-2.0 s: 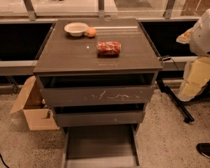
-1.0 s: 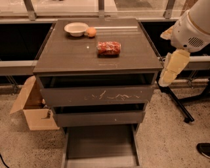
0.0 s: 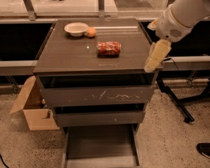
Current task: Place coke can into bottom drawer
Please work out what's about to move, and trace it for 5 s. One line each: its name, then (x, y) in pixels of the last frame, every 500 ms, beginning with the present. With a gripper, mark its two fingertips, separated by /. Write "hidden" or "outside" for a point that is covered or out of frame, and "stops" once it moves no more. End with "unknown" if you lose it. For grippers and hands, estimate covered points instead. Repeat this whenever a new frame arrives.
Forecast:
red coke can: (109, 48) (109, 48) (109, 48) (109, 48) (109, 48) (109, 48) (106, 49) (107, 46) (110, 41) (112, 43) (110, 63)
robot gripper with yellow fingers: (148, 71)/(148, 27) (130, 60)/(132, 22) (115, 56)/(117, 23) (109, 57)/(113, 27) (105, 59)/(111, 31) (103, 60)/(108, 36) (103, 58)/(106, 44) (106, 54)/(107, 41) (110, 49)/(110, 35) (112, 53)/(112, 36) (111, 73)/(111, 56)

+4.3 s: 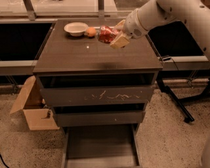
red coke can: (112, 36) (111, 57) (110, 77) (109, 96) (109, 103) (108, 110) (111, 123) (111, 131) (111, 136) (112, 139) (114, 143)
robot gripper with yellow fingers: (112, 46)/(113, 30) (111, 66)/(111, 50) (110, 86)/(110, 69) (110, 105)/(109, 89) (109, 112)/(109, 96) (109, 119)/(109, 103) (111, 131)/(111, 117) (111, 139)/(111, 126) (111, 144)/(112, 131) (111, 147)/(112, 134) (113, 150)/(114, 138)

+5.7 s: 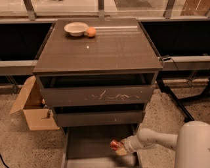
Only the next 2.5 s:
red coke can: (118, 146) (118, 147) (116, 147) (114, 144) (113, 148) (112, 152)
robot gripper with yellow fingers: (117, 153)/(119, 142) (117, 154)/(119, 144) (116, 153)/(118, 143) (114, 150)/(116, 140) (115, 152)/(117, 136) (116, 155)/(120, 133)

